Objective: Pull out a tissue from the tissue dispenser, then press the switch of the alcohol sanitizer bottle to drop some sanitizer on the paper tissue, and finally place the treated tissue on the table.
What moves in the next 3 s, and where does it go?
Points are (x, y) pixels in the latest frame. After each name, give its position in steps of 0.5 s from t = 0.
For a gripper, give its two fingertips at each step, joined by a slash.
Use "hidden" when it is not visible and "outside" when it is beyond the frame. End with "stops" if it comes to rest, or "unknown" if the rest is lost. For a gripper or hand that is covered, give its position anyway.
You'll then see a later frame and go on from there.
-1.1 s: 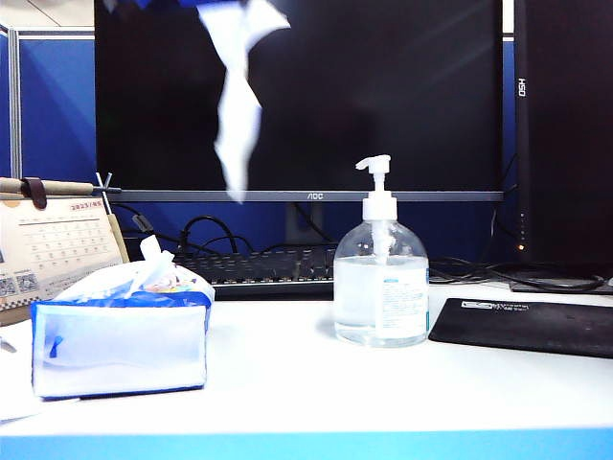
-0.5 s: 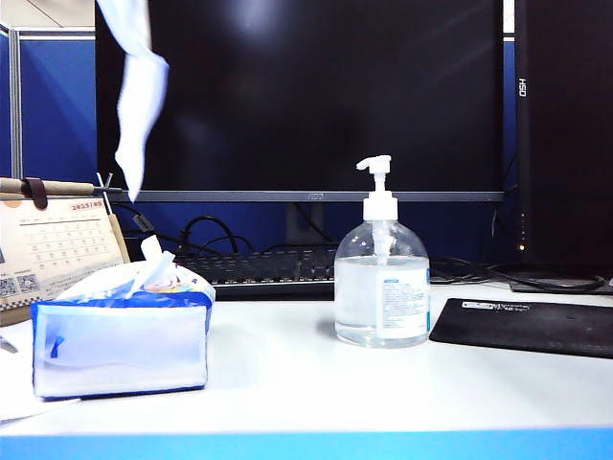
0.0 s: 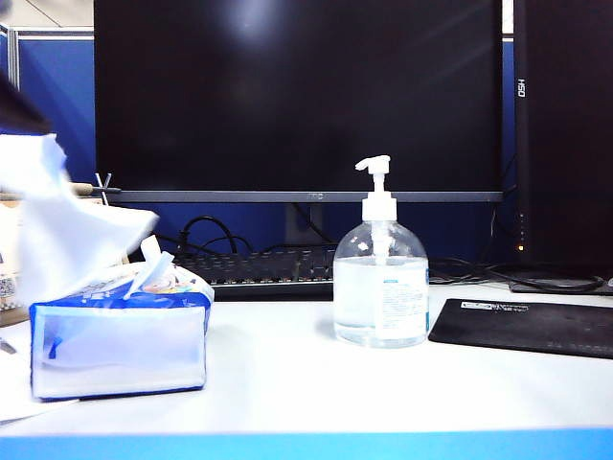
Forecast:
white paper tissue: (62, 225) (18, 313) (12, 321) (9, 324) stops
robot's left gripper: (35, 120)/(40, 119) outside outside outside/(9, 232) (6, 57)/(13, 52) outside outside

